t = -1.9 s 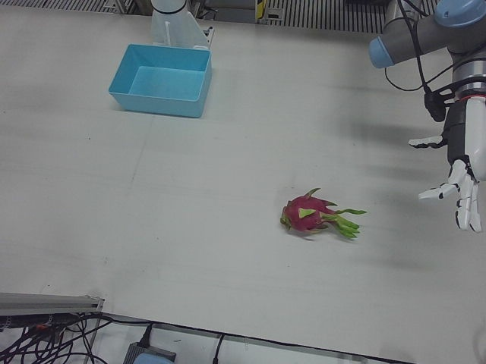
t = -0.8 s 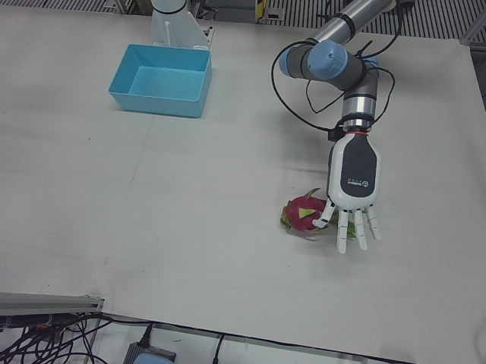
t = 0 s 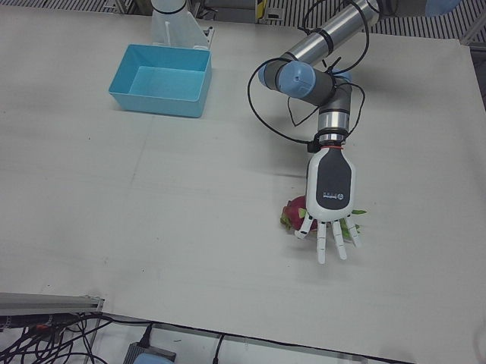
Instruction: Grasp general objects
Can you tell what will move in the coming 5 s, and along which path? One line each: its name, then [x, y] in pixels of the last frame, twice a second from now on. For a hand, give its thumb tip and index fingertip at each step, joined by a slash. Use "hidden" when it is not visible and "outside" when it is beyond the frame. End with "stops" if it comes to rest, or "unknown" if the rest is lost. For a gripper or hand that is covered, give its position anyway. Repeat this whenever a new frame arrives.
pink dragon fruit with green leaves: [316, 215] [316, 215] [316, 215] [314, 211] [313, 207] [312, 205] [306, 203] [277, 200] [242, 181] [186, 118] [153, 69]
white five-fingered robot hand: [316, 190]/[296, 234] [316, 190]/[297, 236] [315, 190]/[297, 237] [307, 191]/[289, 235] [301, 192]/[285, 232] [301, 195]/[286, 229] [296, 197]/[281, 225] [269, 194]/[249, 218] [235, 175]/[209, 192] [178, 112]/[147, 114] [145, 63]/[113, 57]

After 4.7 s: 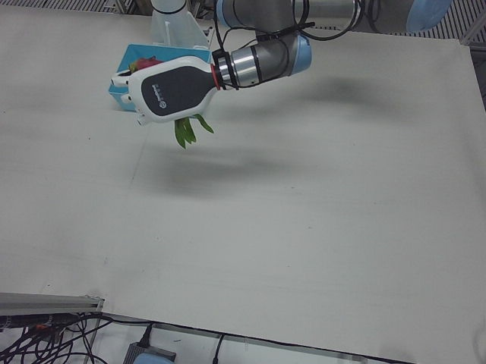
pink dragon fruit with green leaves: [163, 91] [146, 53] [144, 29] [173, 39] [196, 48] [182, 58] [168, 68] [161, 74] stops
white five-fingered robot hand: [153, 85]/[120, 81] [138, 47]/[107, 39] [137, 24]/[109, 12] [167, 32]/[142, 23] [191, 39]/[168, 31] [174, 40]/[146, 27] [156, 40]/[125, 22] [180, 61]/[147, 48] [251, 104]/[220, 108] [322, 147]/[293, 168] [344, 172]/[335, 209]

